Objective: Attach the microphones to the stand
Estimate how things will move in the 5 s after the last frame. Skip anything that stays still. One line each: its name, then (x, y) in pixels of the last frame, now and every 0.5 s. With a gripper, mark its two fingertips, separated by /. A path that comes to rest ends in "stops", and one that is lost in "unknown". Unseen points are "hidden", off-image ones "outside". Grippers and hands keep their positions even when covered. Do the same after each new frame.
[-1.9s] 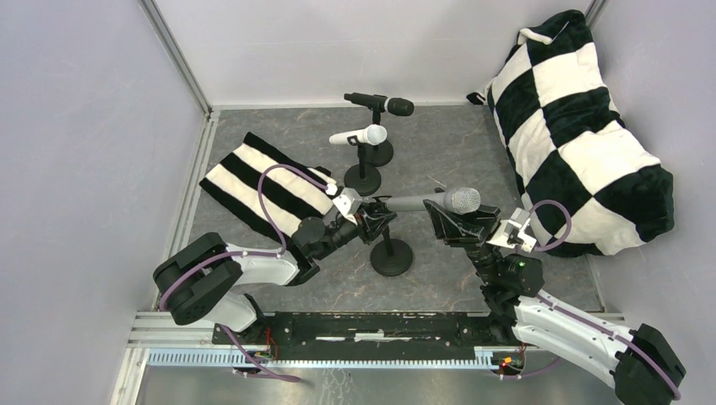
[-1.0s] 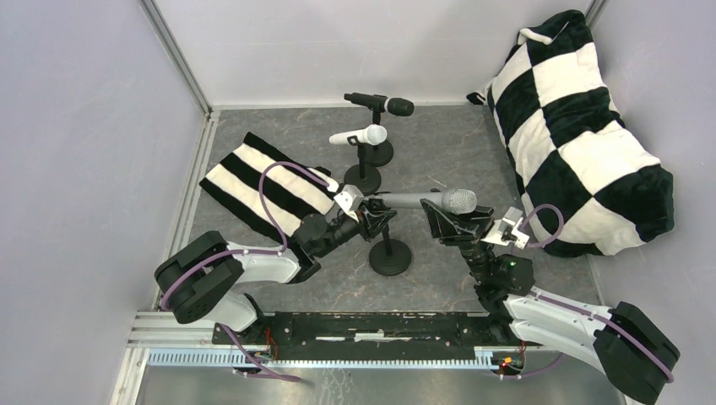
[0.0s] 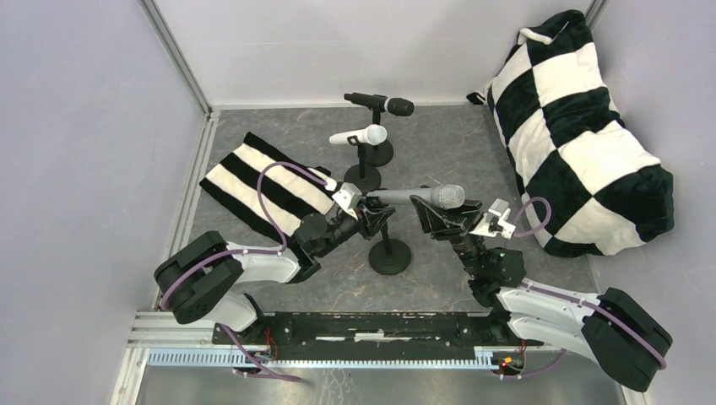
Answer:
silver microphone: (420, 197) (427, 210) (429, 221) (419, 225) (413, 224) (411, 221) (410, 216) (412, 209) (412, 208) (407, 201) (400, 196)
black round-base microphone stand: (387, 241) (388, 244) (379, 237) (373, 228) (372, 228) (372, 228) (371, 226) (371, 224) stops
robot's left gripper: (390, 204)/(395, 209) (392, 209)/(398, 215) (390, 208)/(395, 215) (385, 204)/(389, 212) (381, 205)/(386, 212) (381, 201)/(386, 210) (376, 197)/(391, 218) (377, 192)/(392, 207) (386, 192)/(392, 198) (387, 193)/(393, 200) (382, 190)/(389, 196)
robot's right gripper: (410, 197)/(419, 188) (407, 228)/(424, 209) (427, 234)/(447, 210) (418, 249)/(434, 224) (414, 249)/(427, 228) (411, 242)/(422, 226) (413, 237)/(424, 222) (412, 231)/(425, 218) (412, 229)/(426, 217) (409, 220)/(424, 209) (402, 220)/(417, 208)

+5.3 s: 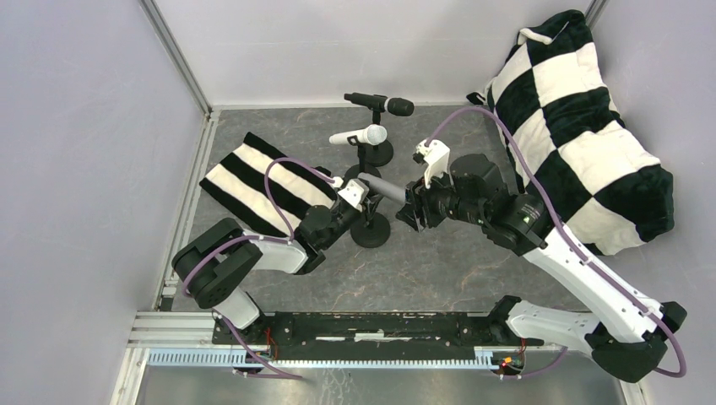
silver microphone: (396, 192) (392, 187) (383, 183) (377, 180) (371, 178) (369, 177) (373, 187) (372, 179) (367, 166) stops
black round-base microphone stand: (369, 218) (367, 216) (366, 215) (366, 215) (366, 215) (366, 215) (371, 220) (370, 212) (367, 200) stops
robot's left gripper: (379, 188)/(386, 193) (375, 186)/(382, 191) (375, 186)/(382, 191) (375, 187)/(382, 192) (375, 187)/(382, 192) (376, 187)/(383, 192) (385, 196)/(391, 203) (381, 184)/(388, 189) (361, 169)/(378, 178) (350, 182)/(379, 197) (306, 206)/(337, 209)
robot's right gripper: (397, 212)/(412, 200) (391, 203)/(405, 192) (383, 199)/(397, 188) (378, 198)/(391, 187) (370, 193)/(383, 183) (369, 192)/(381, 181) (387, 202)/(406, 177) (421, 211)/(445, 185) (427, 214)/(451, 188) (431, 214)/(458, 190) (440, 215)/(473, 200)

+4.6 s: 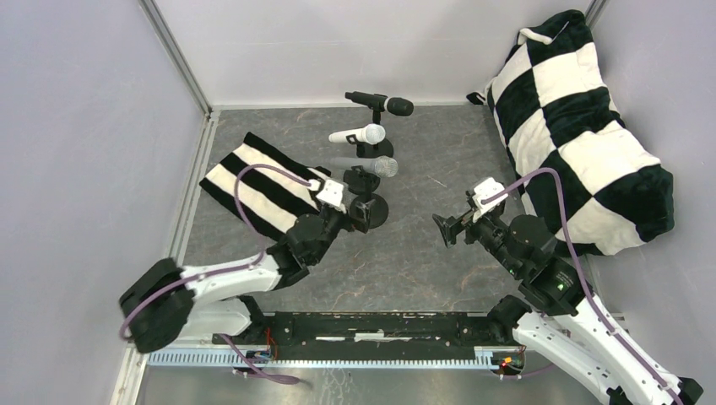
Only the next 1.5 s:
robot's left gripper: (342, 187)/(372, 199) (297, 210)/(328, 213) (282, 216)/(314, 218) (278, 215)/(310, 216)
robot's right gripper: (434, 214)/(465, 192) (440, 216)/(473, 203) (443, 227)/(475, 215) (451, 223)/(483, 212)

